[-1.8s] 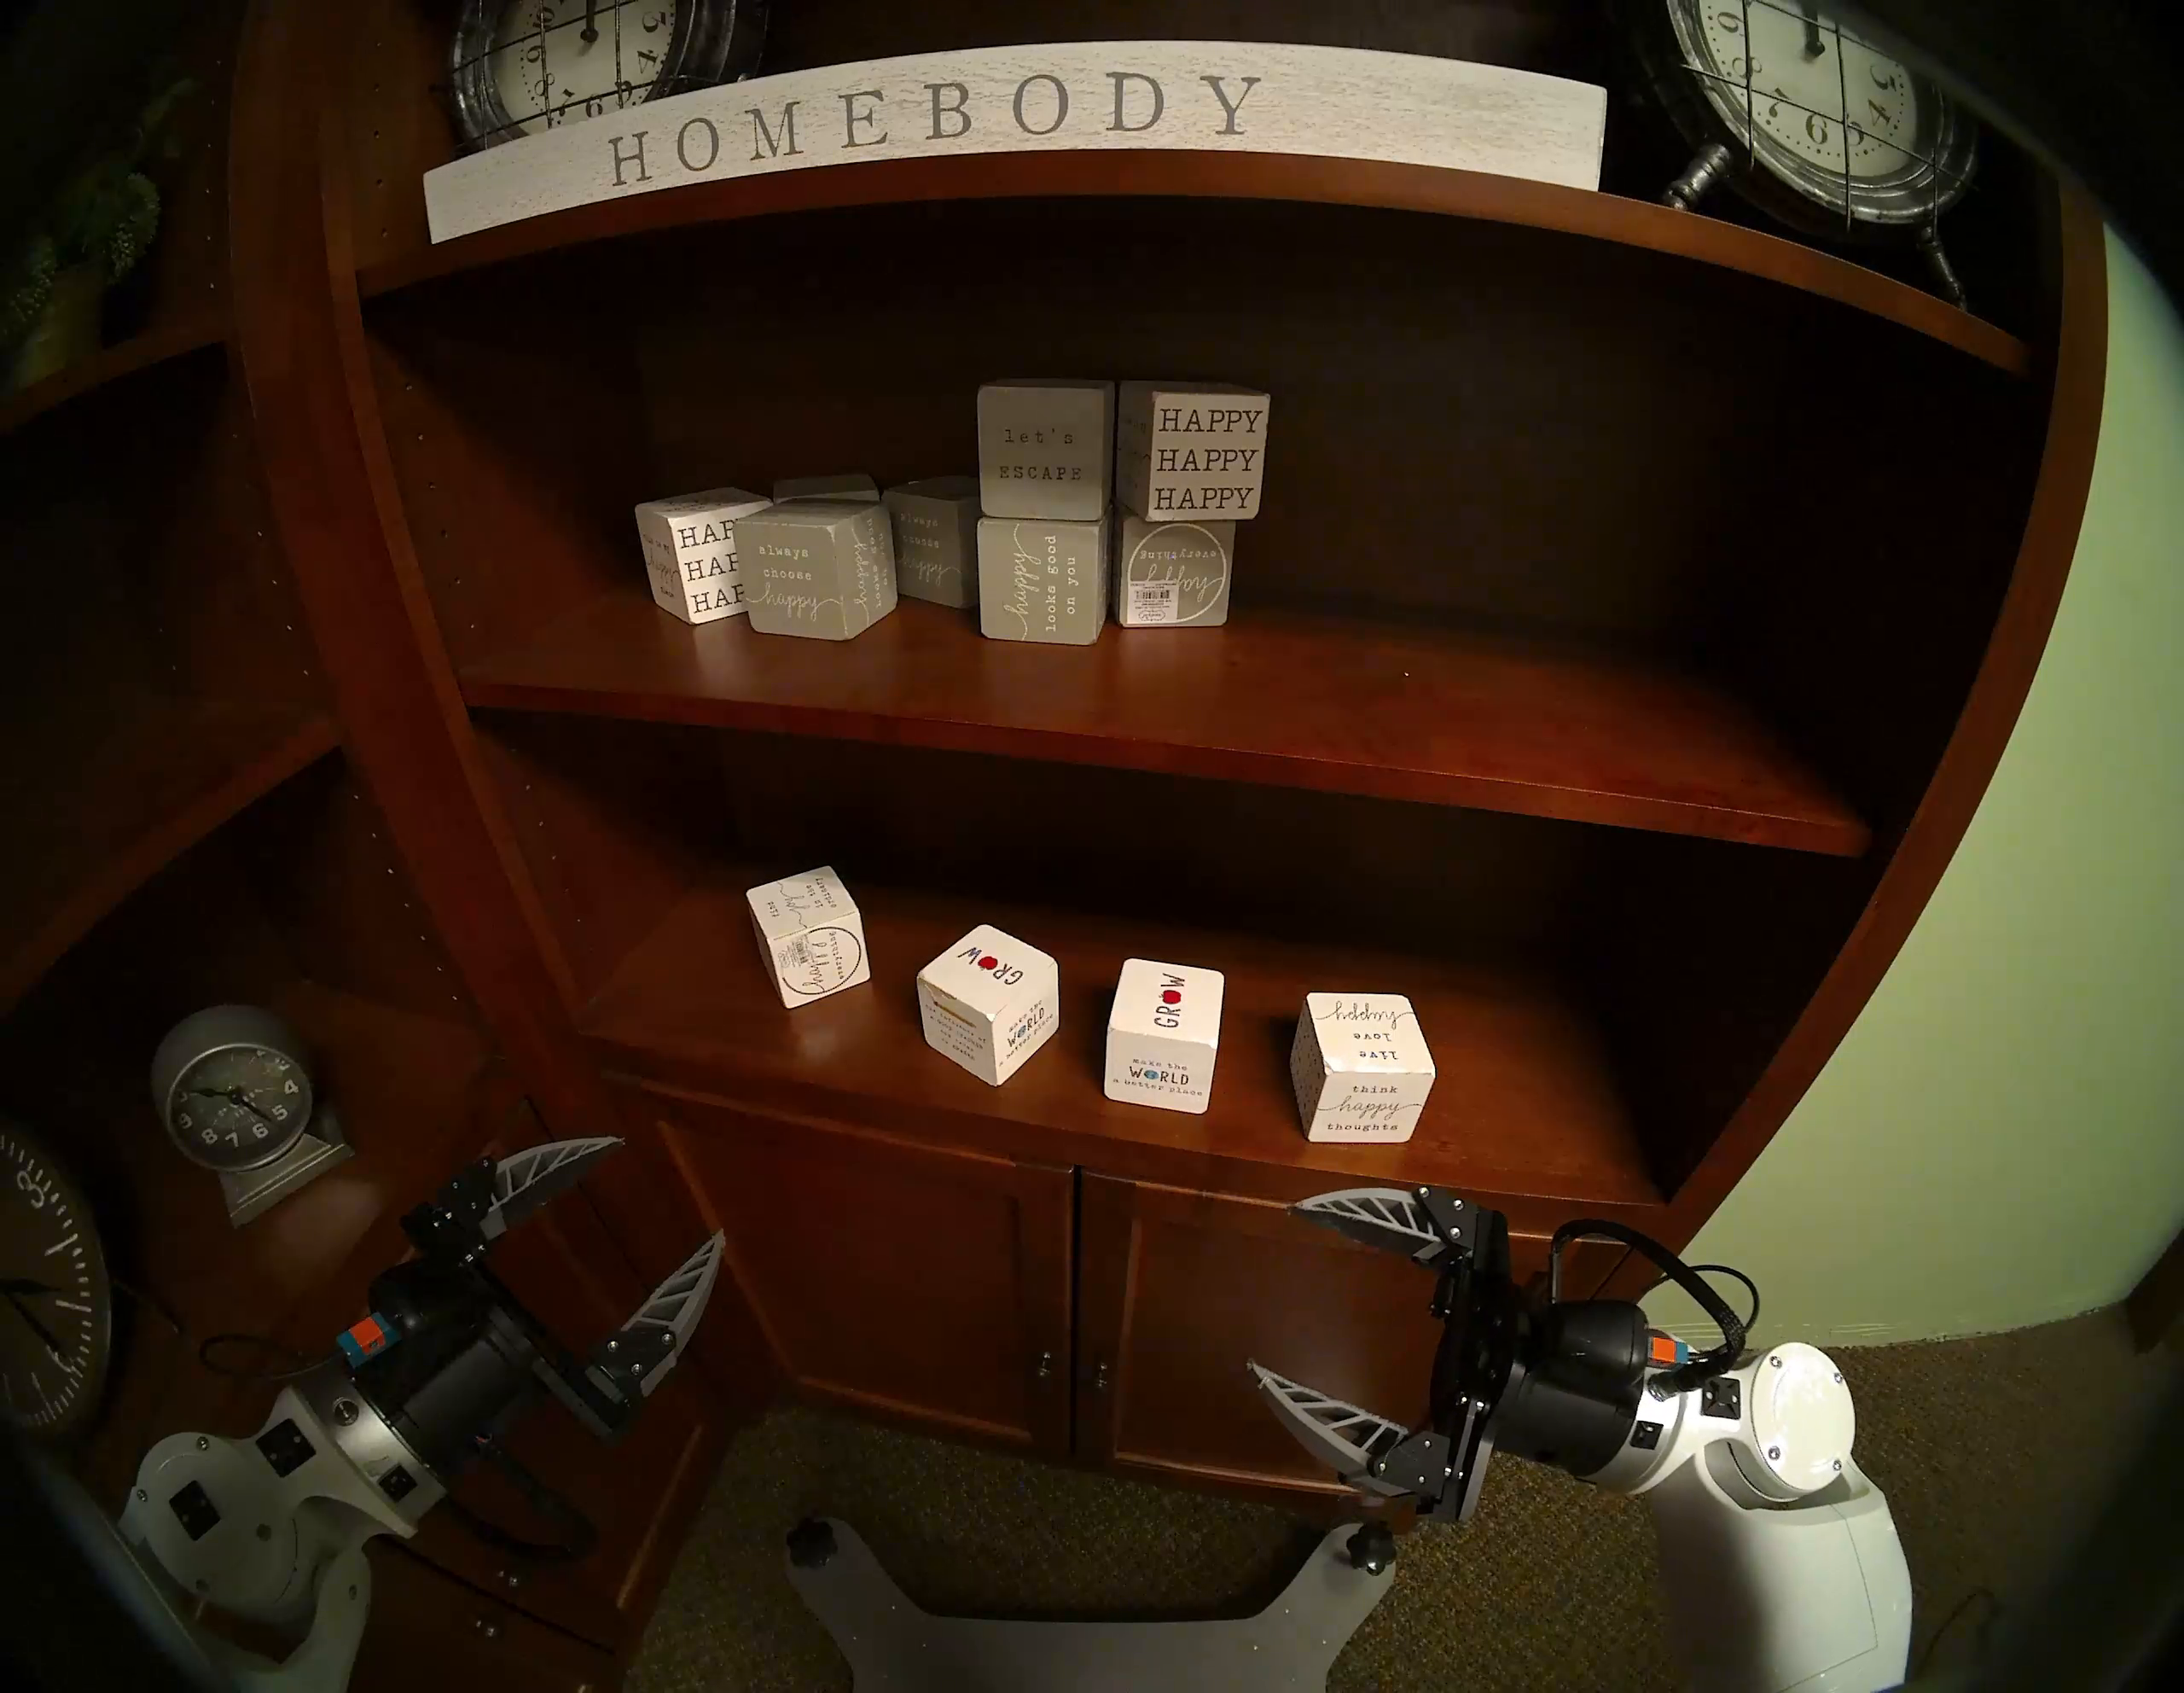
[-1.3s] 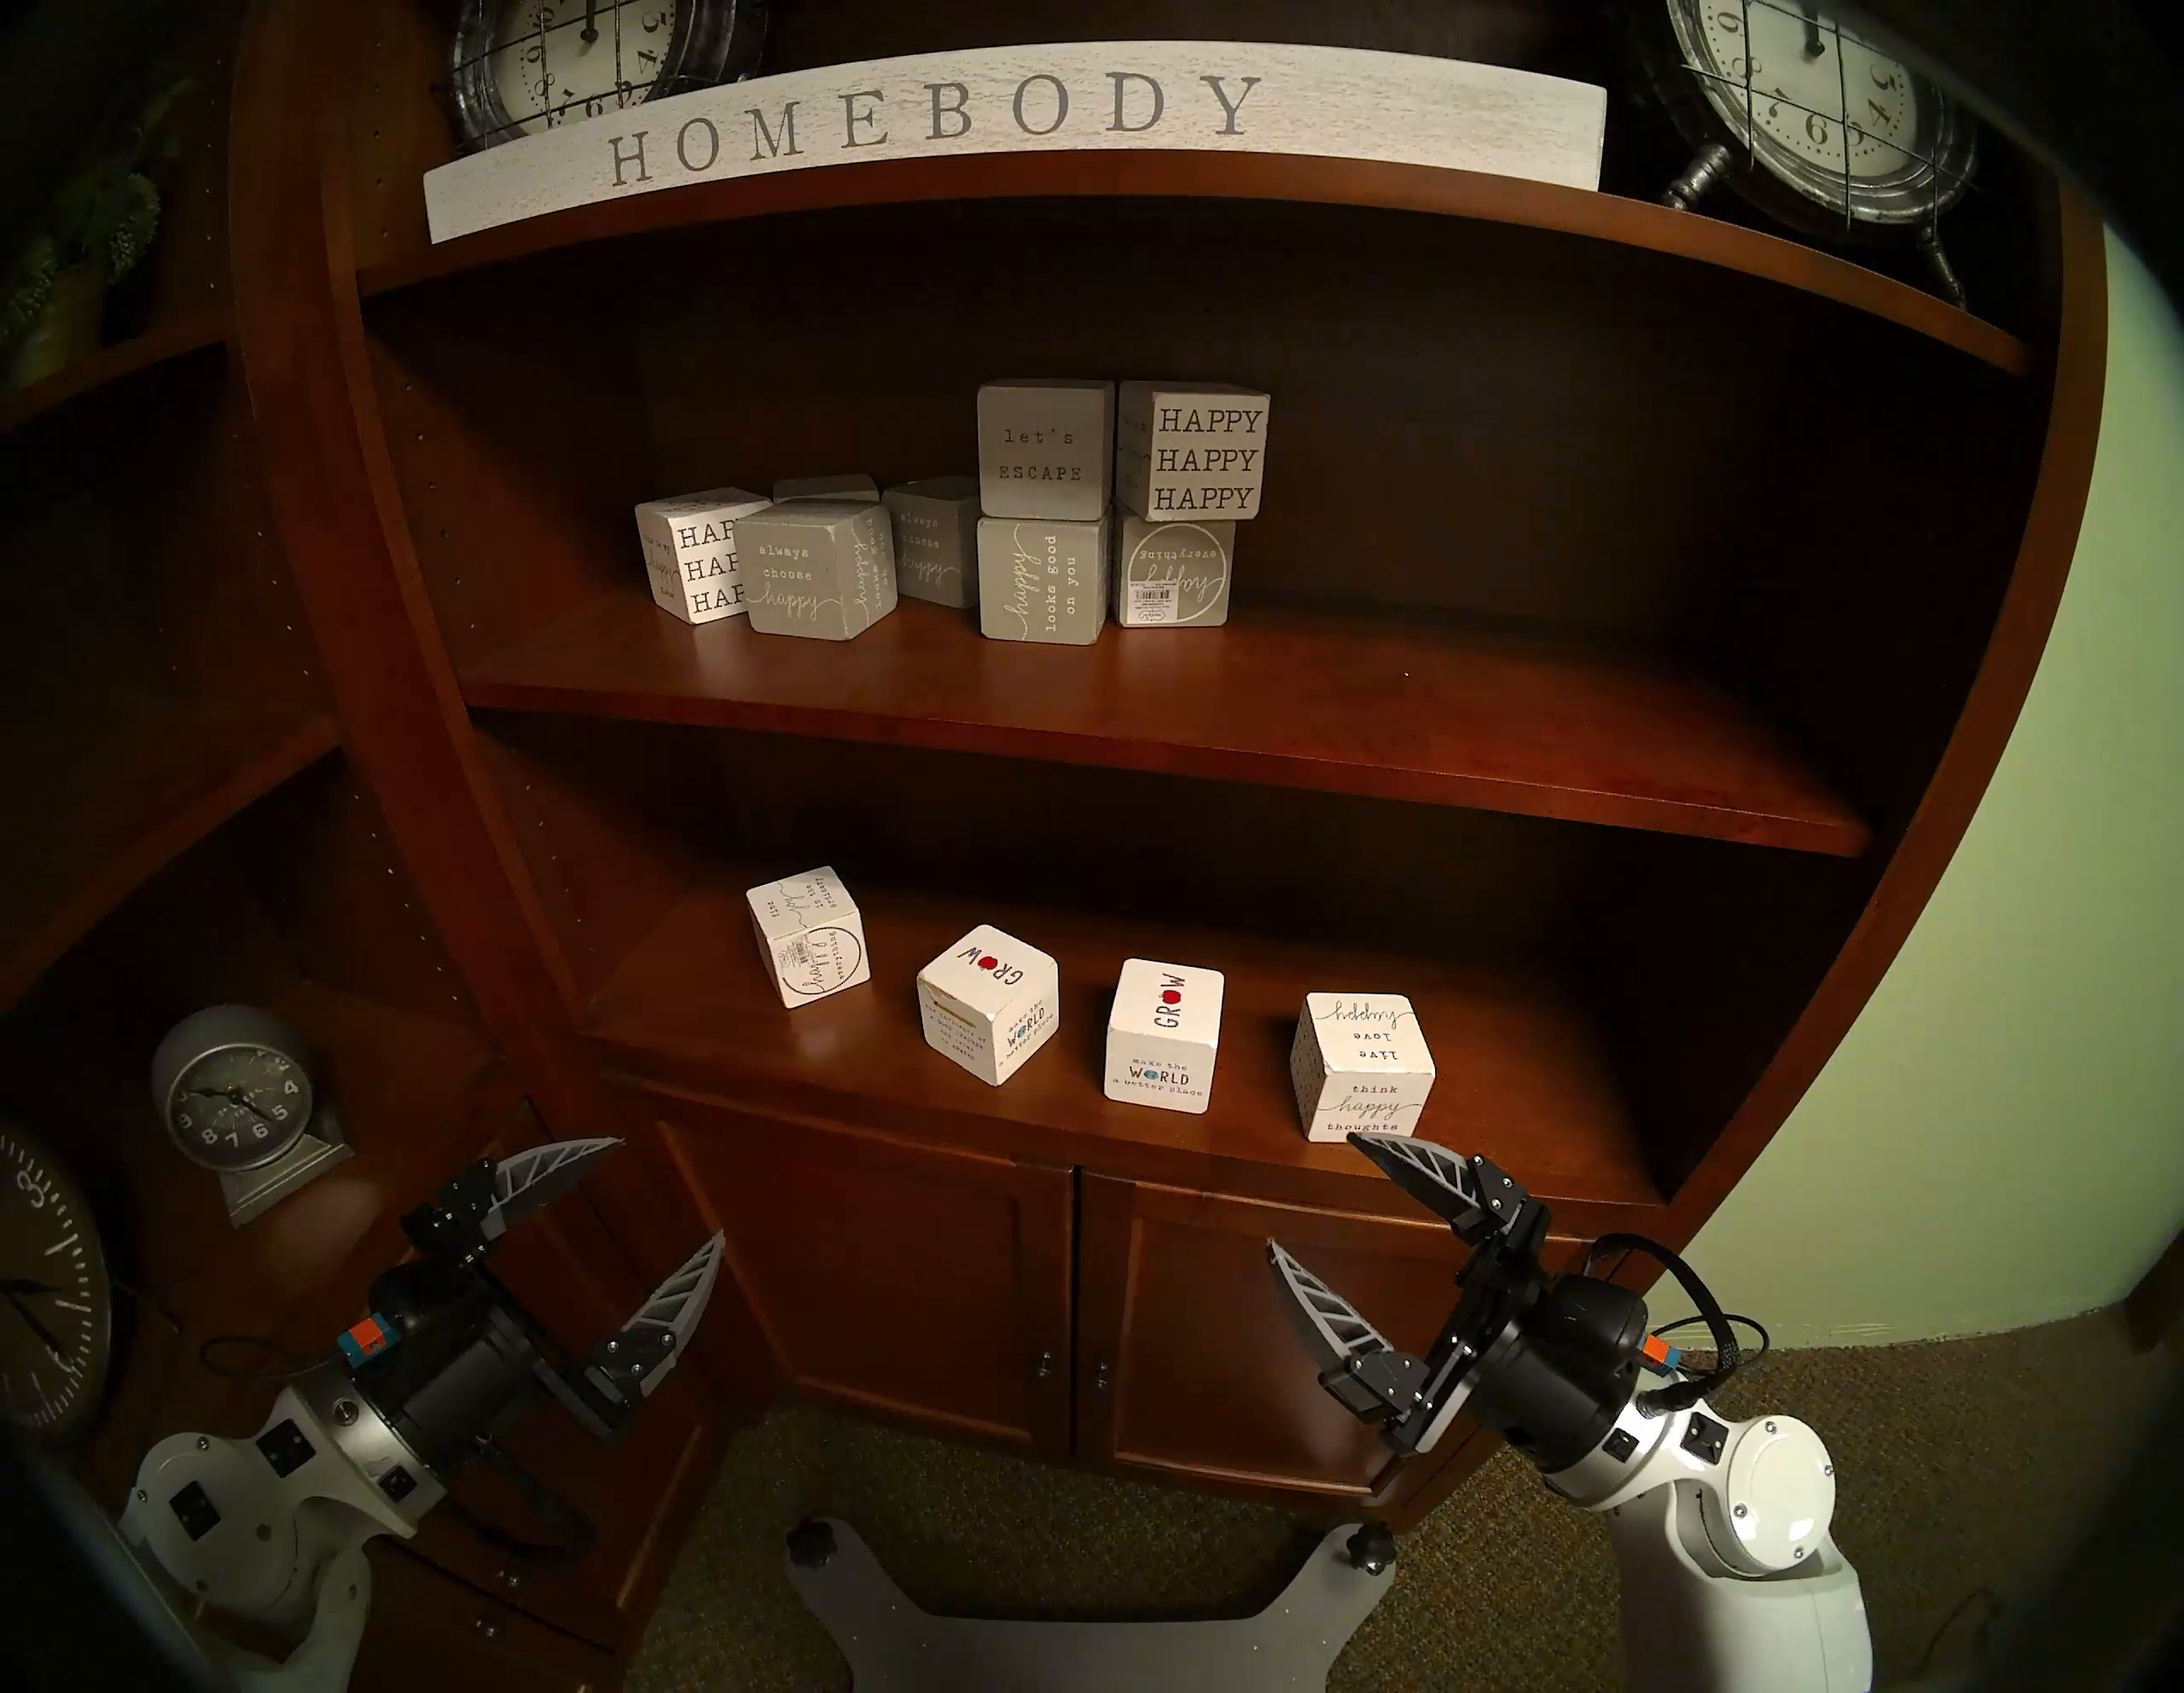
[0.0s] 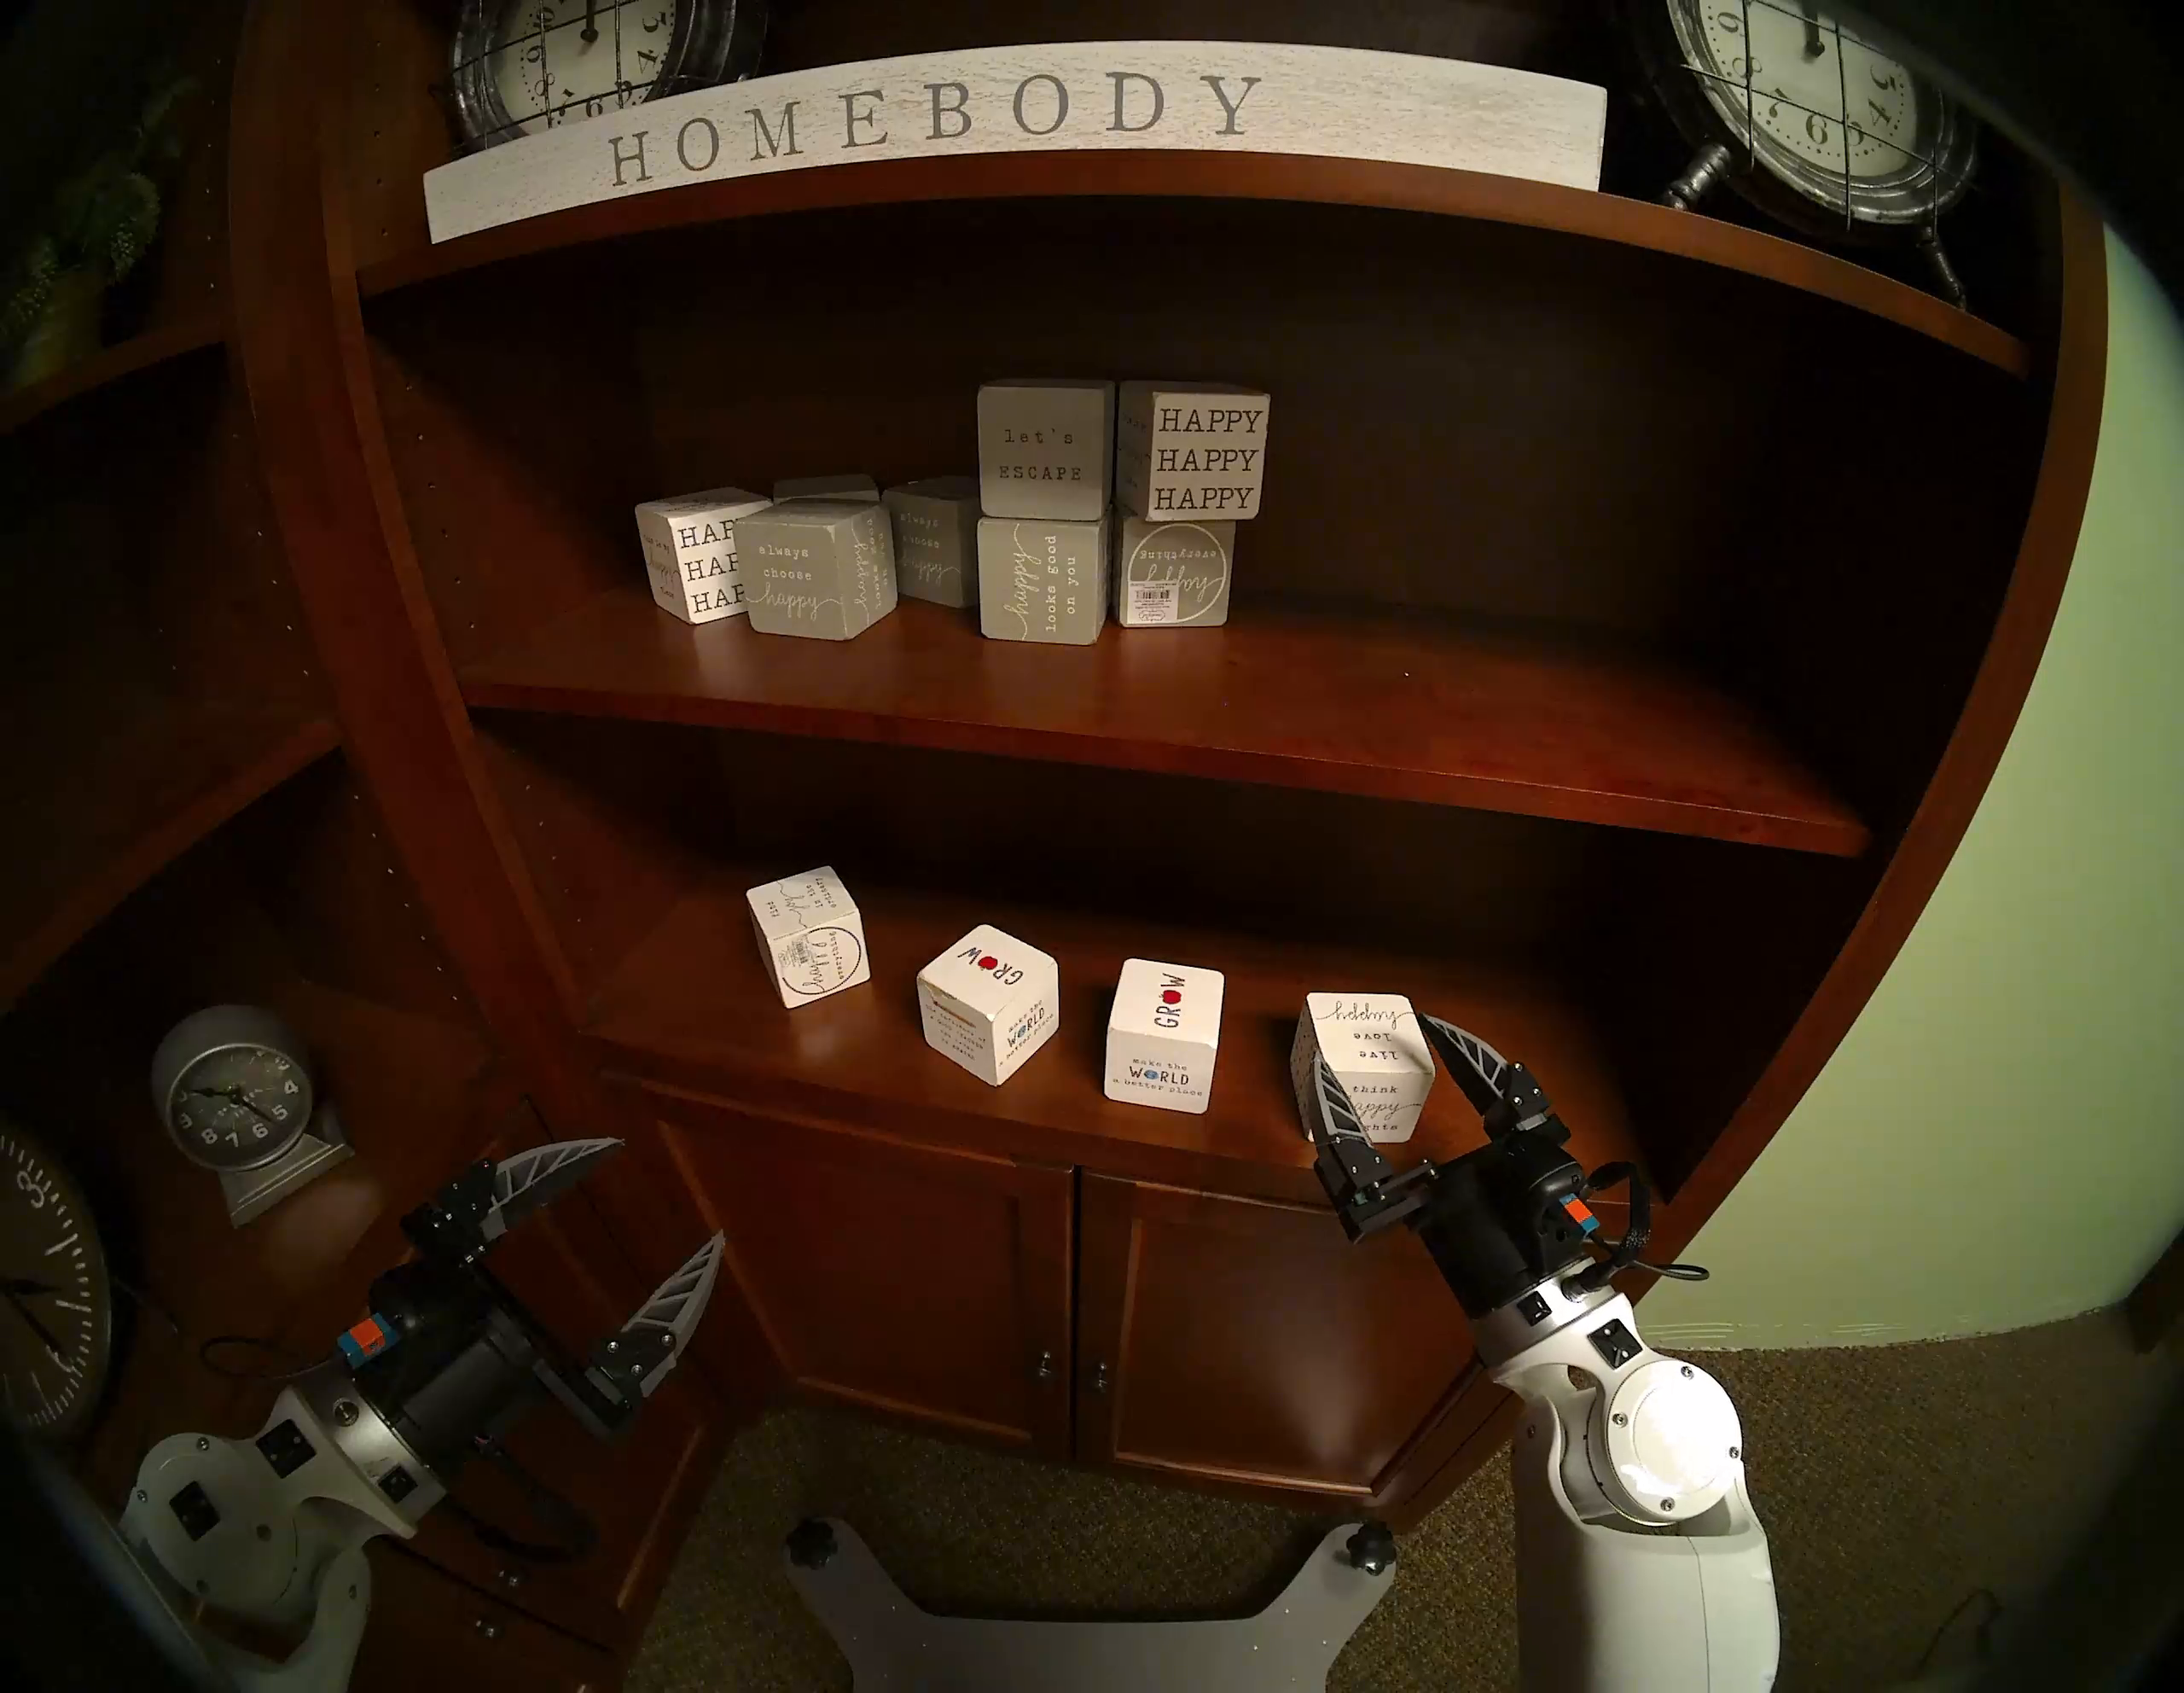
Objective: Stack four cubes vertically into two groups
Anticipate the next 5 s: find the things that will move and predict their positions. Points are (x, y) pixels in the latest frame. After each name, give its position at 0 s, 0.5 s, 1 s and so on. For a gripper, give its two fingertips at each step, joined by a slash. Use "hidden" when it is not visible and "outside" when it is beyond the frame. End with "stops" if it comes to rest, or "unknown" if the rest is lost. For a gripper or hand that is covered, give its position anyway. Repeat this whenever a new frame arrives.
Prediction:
white cube with happy lettering: (1362, 1065) (1362, 1065) (1362, 1065) (1362, 1065) (1355, 1062) (1351, 1062) (1351, 1062) (1359, 1062) (1360, 1060) (1351, 1036) (1318, 993)
robot's right gripper: (1417, 1022)/(1315, 1059) (1430, 1006)/(1326, 1035) (1409, 1022)/(1310, 1047) (1403, 1014)/(1304, 1039) (1396, 1011)/(1298, 1034) (1396, 1014)/(1296, 1039) (1404, 1024)/(1301, 1045) (1414, 1032)/(1312, 1048) (1408, 1033)/(1309, 1049) (1382, 1022)/(1314, 1036) (1358, 964)/(1287, 979)

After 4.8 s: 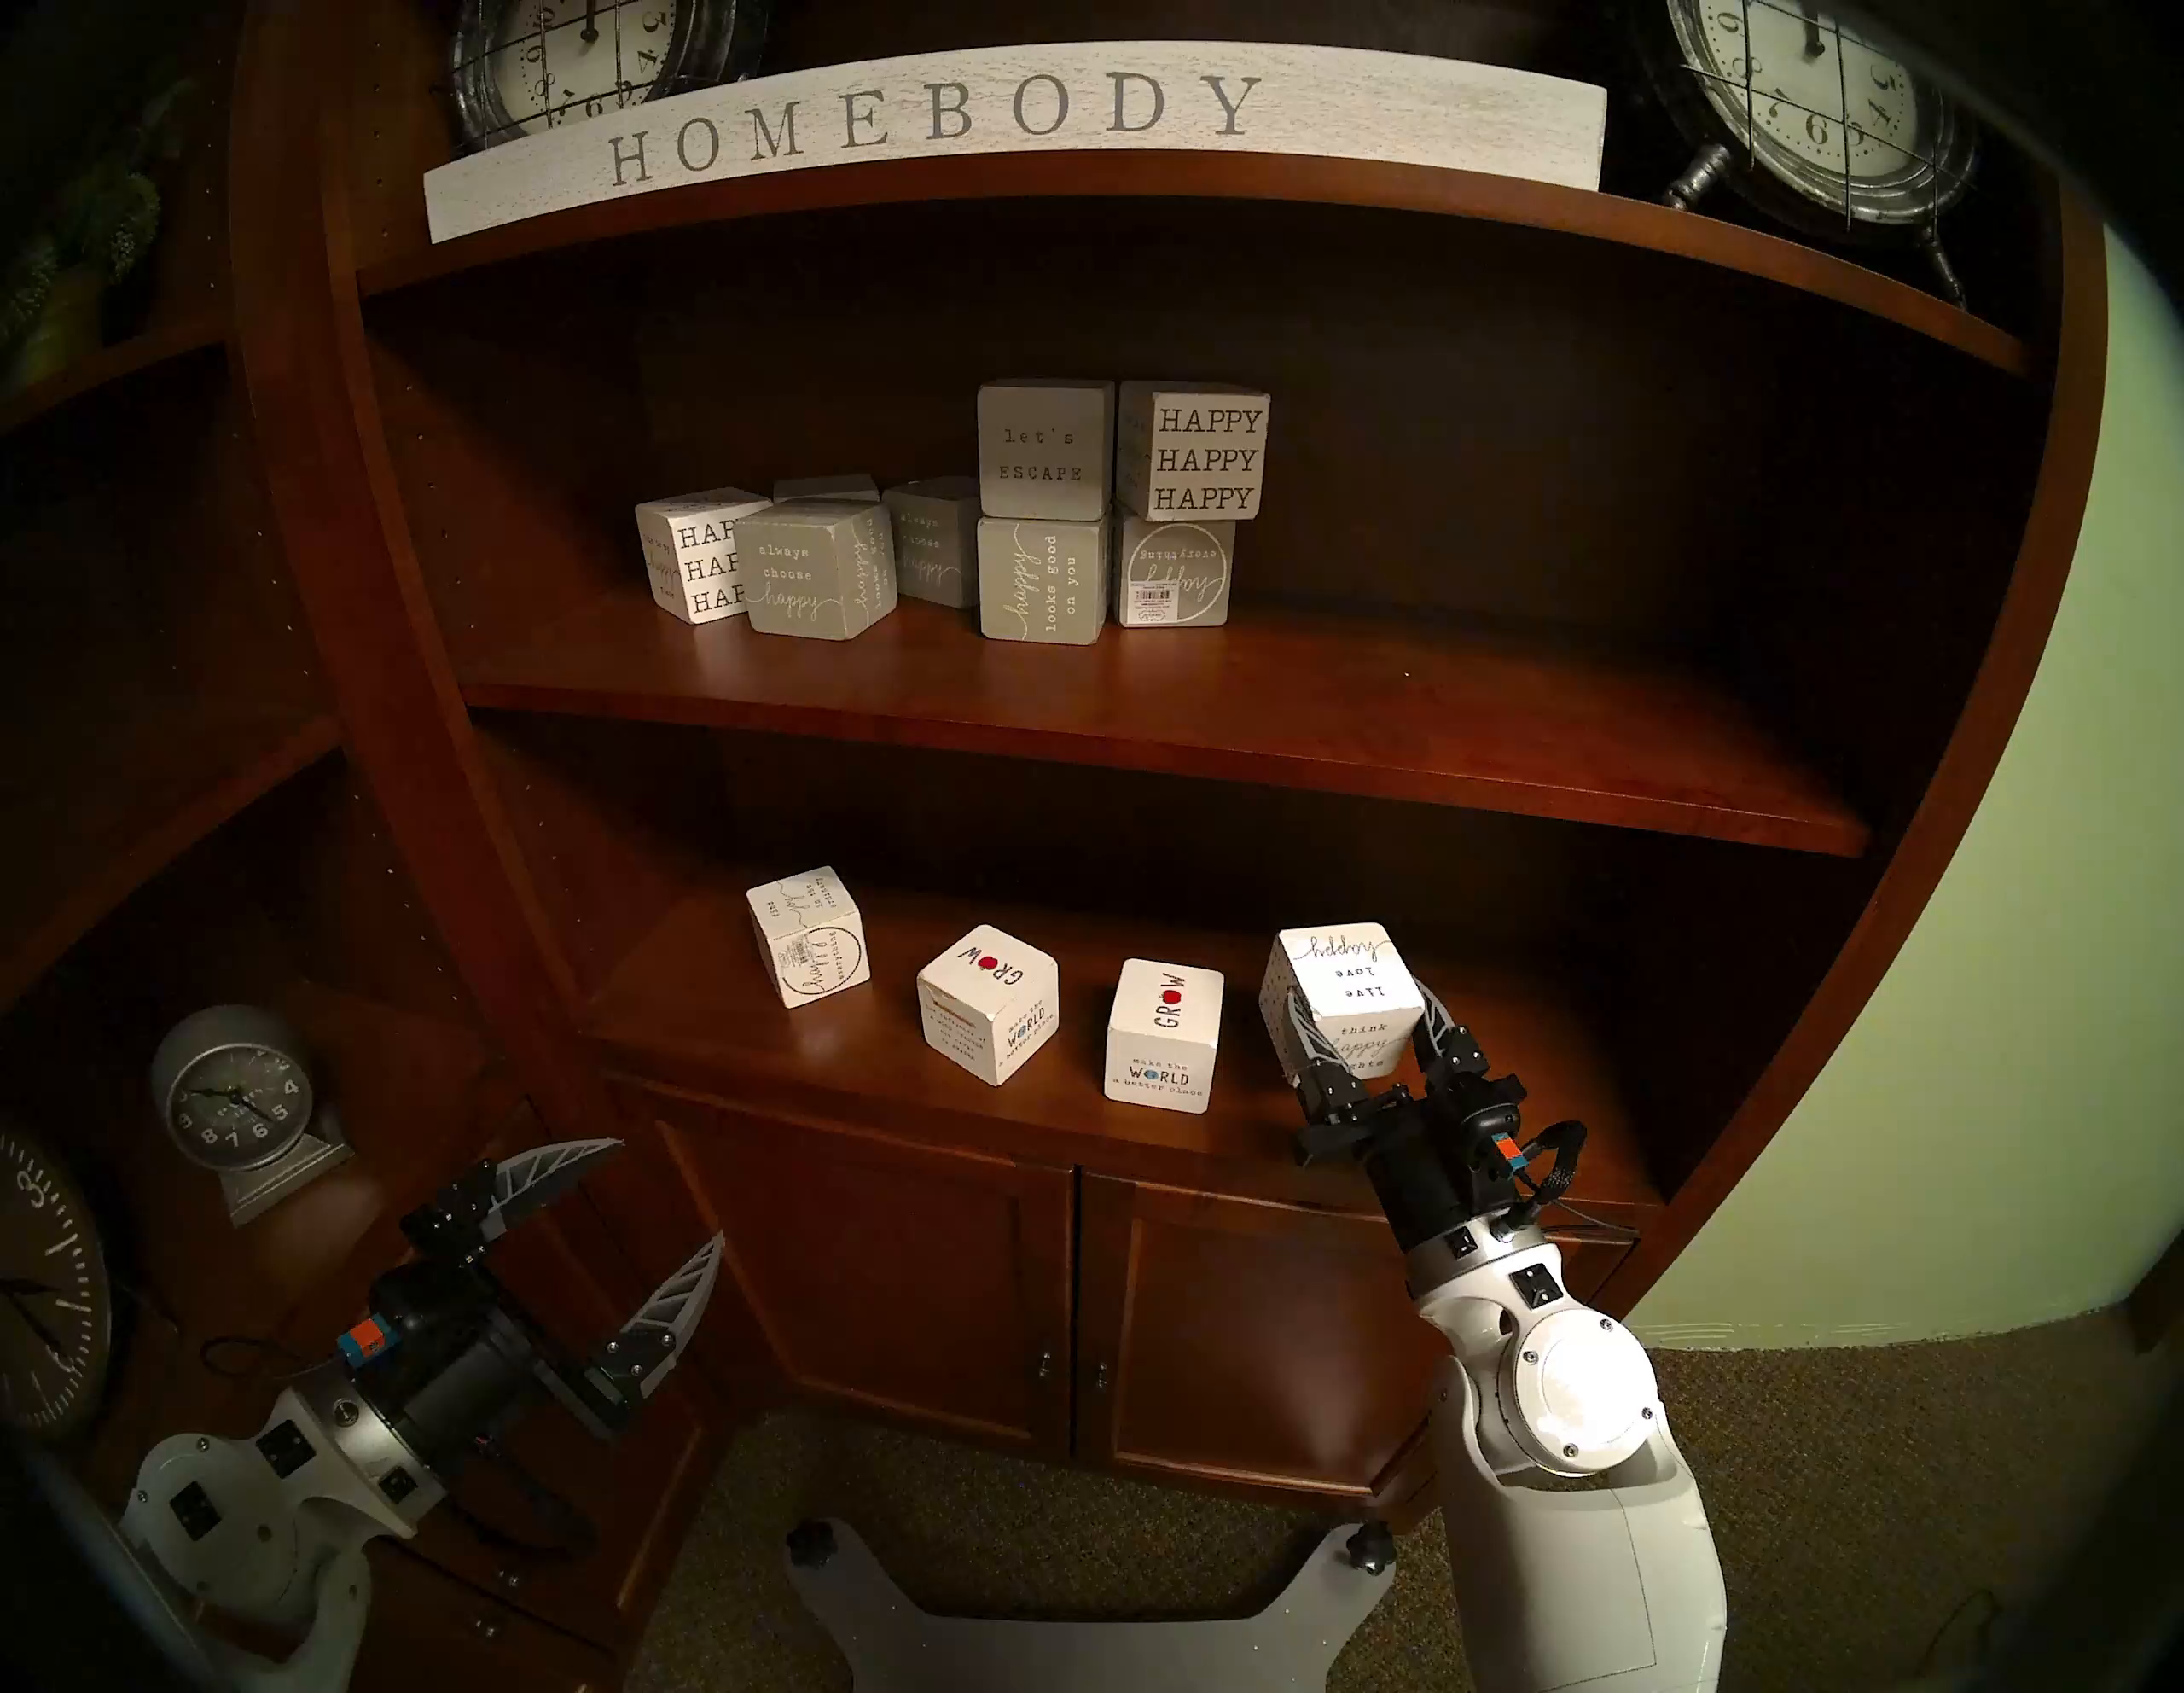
white cube with happy lettering: (1341, 1003) (1283, 976) (1232, 949) (1192, 950) (1184, 965) stops
robot's right gripper: (1378, 981)/(1308, 996) (1321, 951)/(1249, 966) (1271, 914)/(1198, 928) (1232, 921)/(1158, 931) (1222, 938)/(1148, 945) (1221, 933)/(1147, 937) (1218, 936)/(1128, 942) (1225, 930)/(1117, 940) (1231, 920)/(1122, 930) (1245, 895)/(1133, 905) (1218, 881)/(1100, 903)

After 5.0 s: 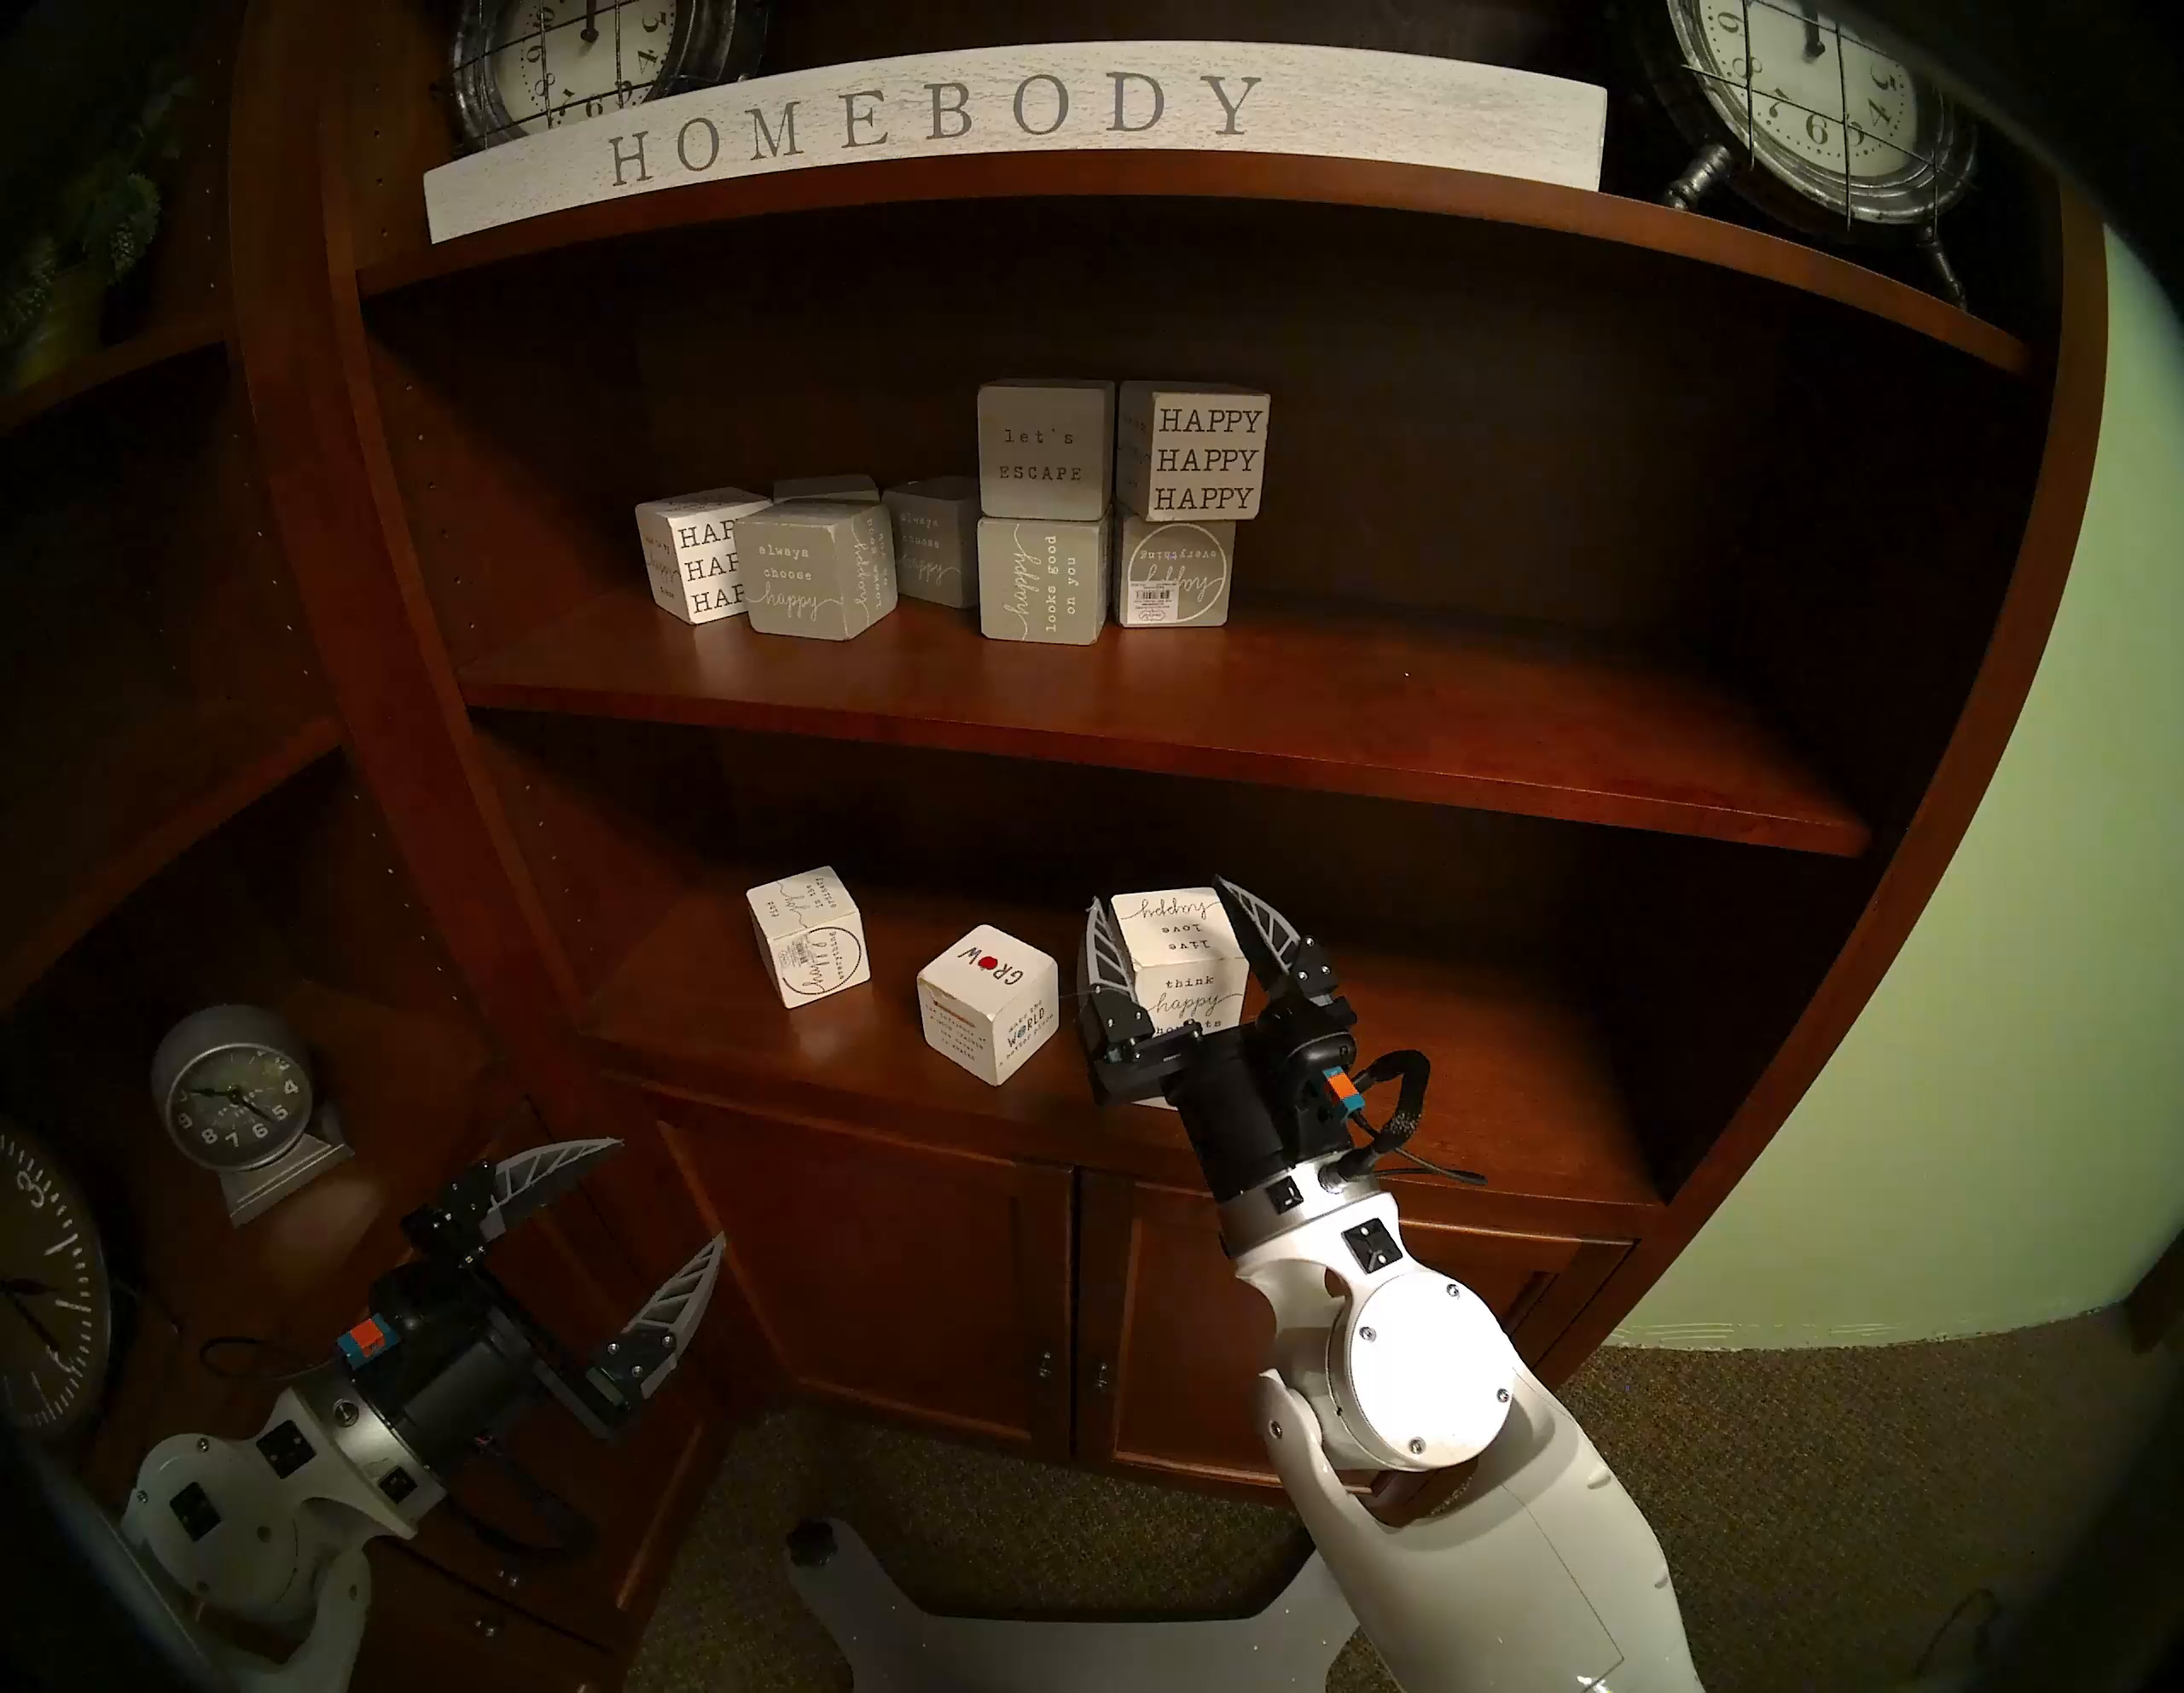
robot's left gripper: (617, 1128)/(723, 1213) (617, 1128)/(723, 1213) (616, 1128)/(722, 1213) (617, 1127)/(722, 1212) (616, 1127)/(722, 1212) (656, 1111)/(759, 1193) (703, 1035)/(807, 1099) (734, 1010)/(832, 1066) (809, 966)/(902, 1030) (877, 977)/(964, 1040) (901, 950)/(987, 1007)
robot's right gripper: (1218, 881)/(1100, 903) (1207, 978)/(1101, 1047) (1171, 1154)/(1098, 1278) (1178, 1285)/(1144, 1444) (1183, 1311)/(1173, 1483) (1181, 1297)/(1176, 1474) (1185, 1288)/(1179, 1465) stops

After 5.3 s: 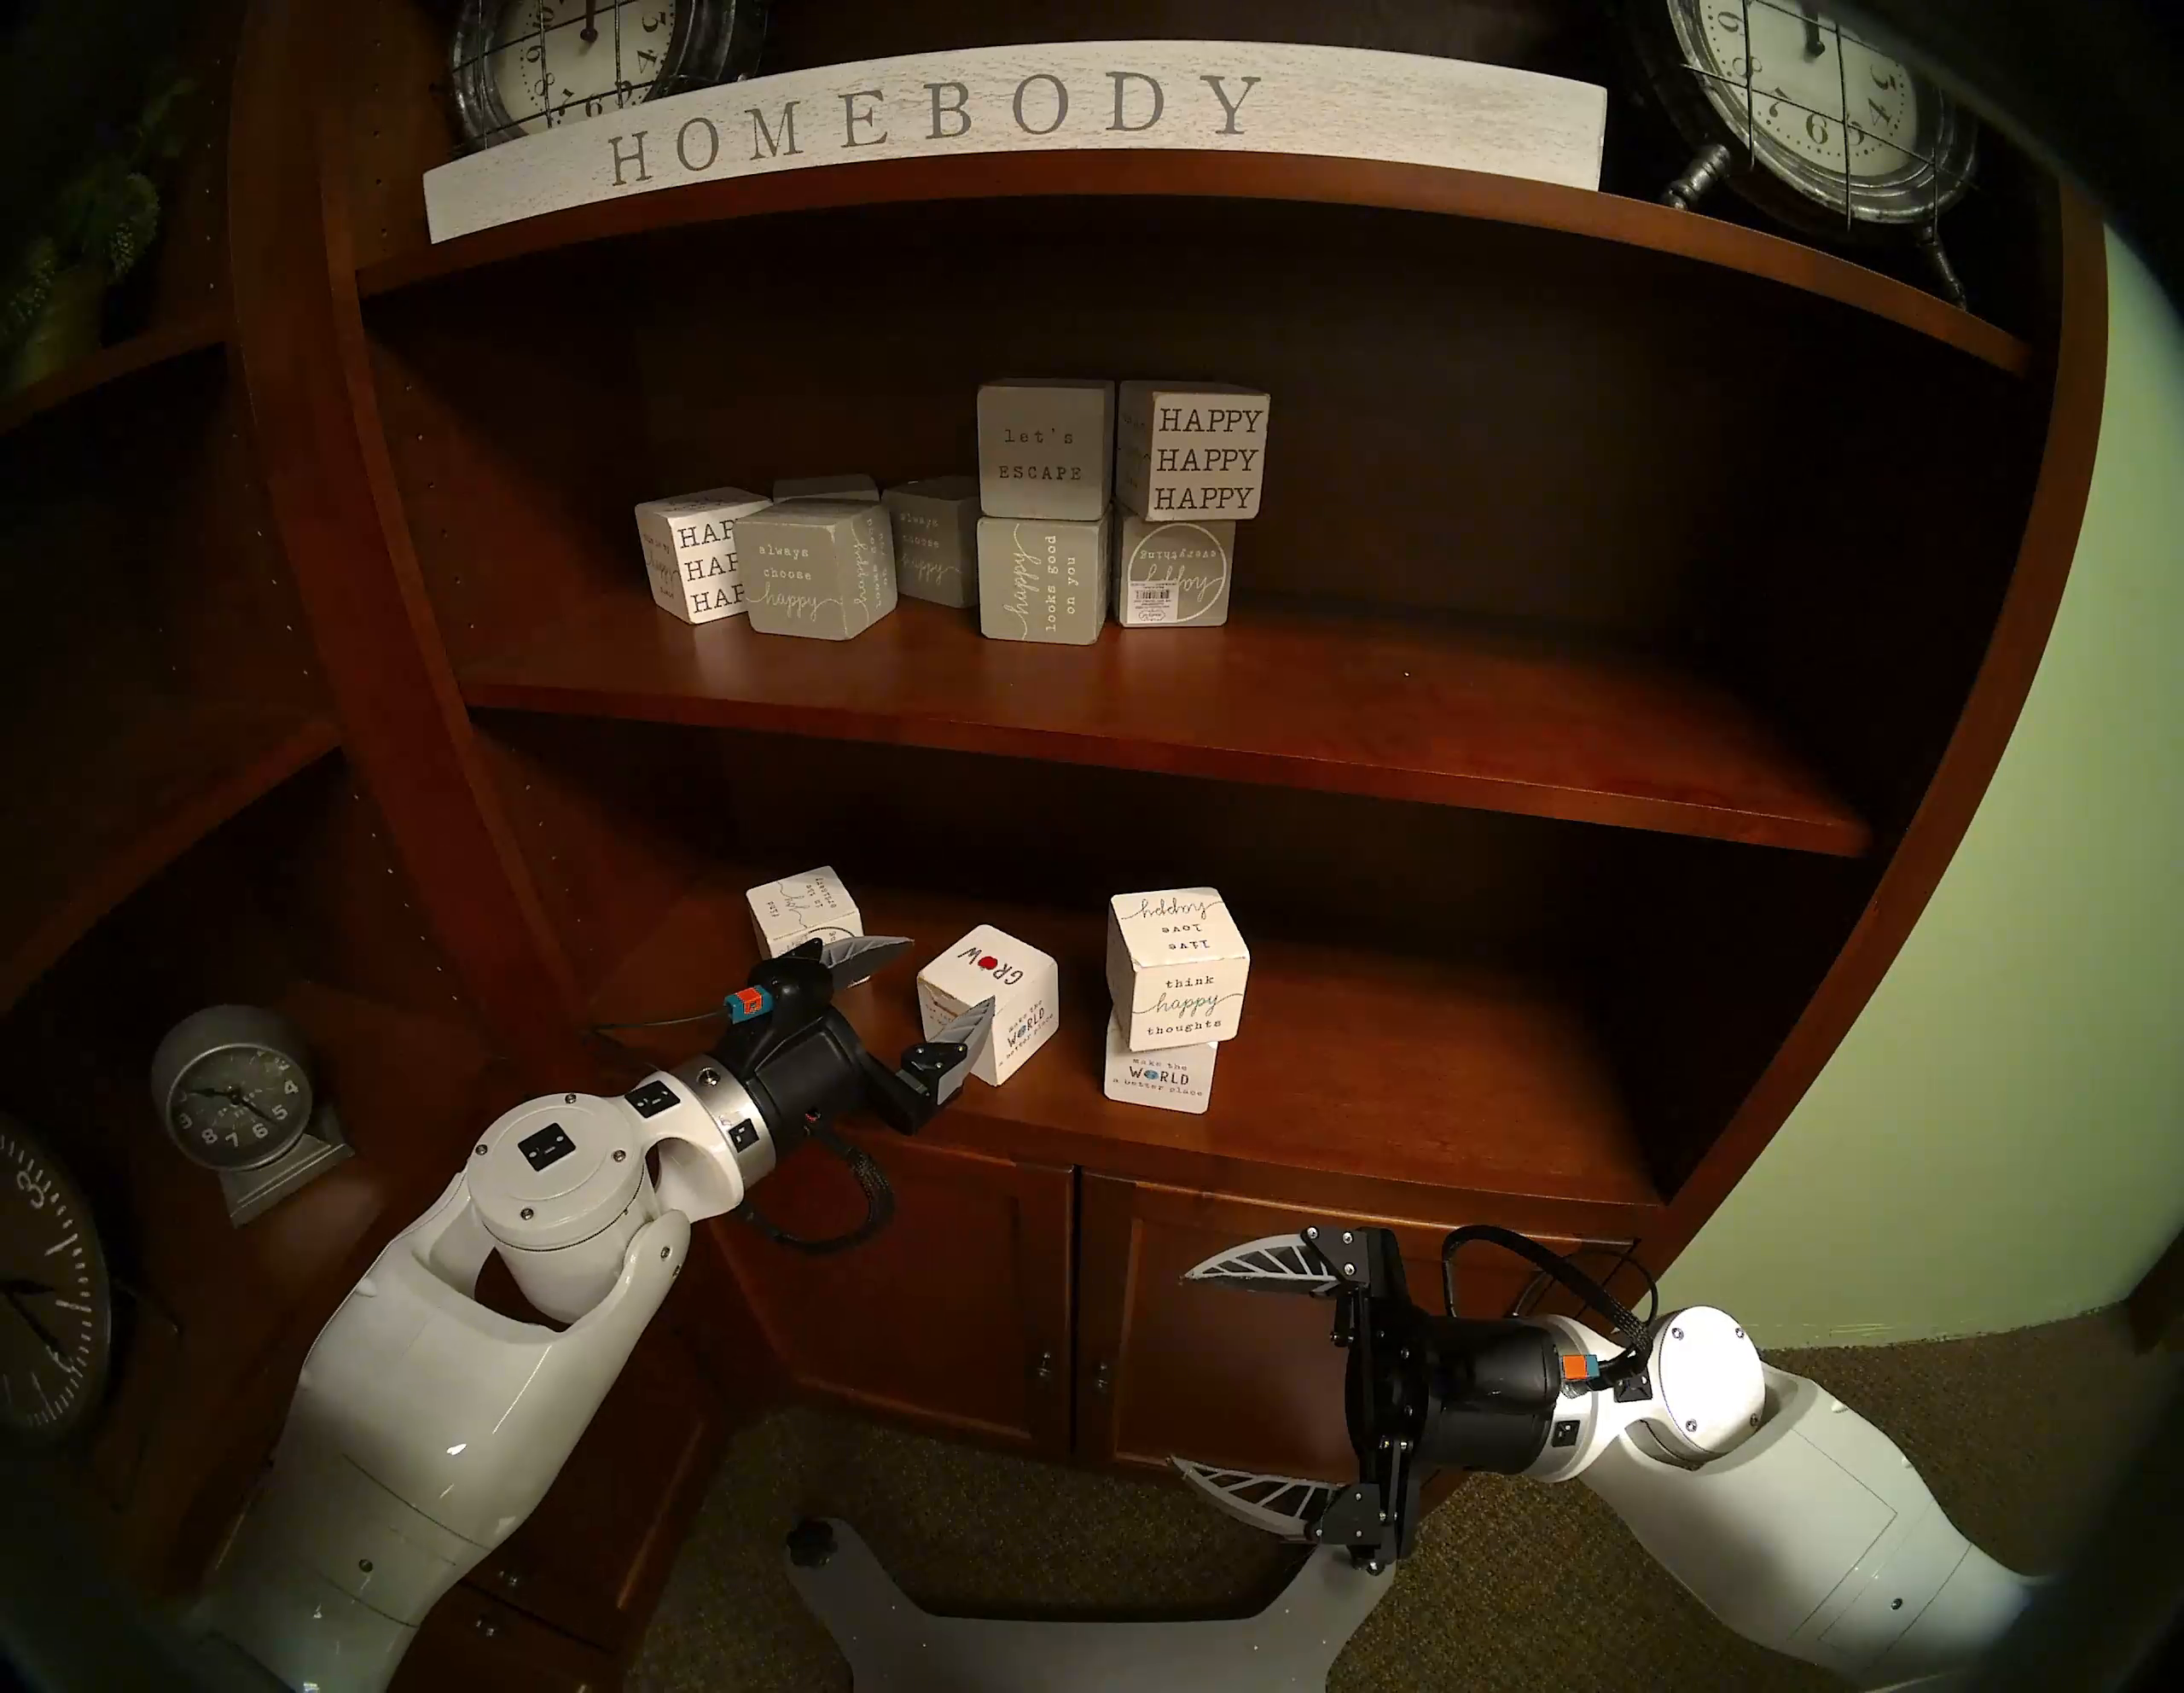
white GROW cube: (986, 1003) (986, 1003) (986, 1003) (986, 1003) (986, 1003) (986, 1003) (988, 1002) (987, 998) (971, 983) (941, 954) (913, 930)
robot's left gripper: (912, 936)/(997, 990) (931, 940)/(1013, 990) (939, 930)/(1020, 979) (946, 936)/(1024, 982) (947, 942)/(1024, 986) (951, 948)/(1027, 991) (957, 954)/(1024, 993) (963, 955)/(1020, 989) (949, 941)/(1005, 974) (916, 904)/(977, 938) (886, 892)/(949, 924)

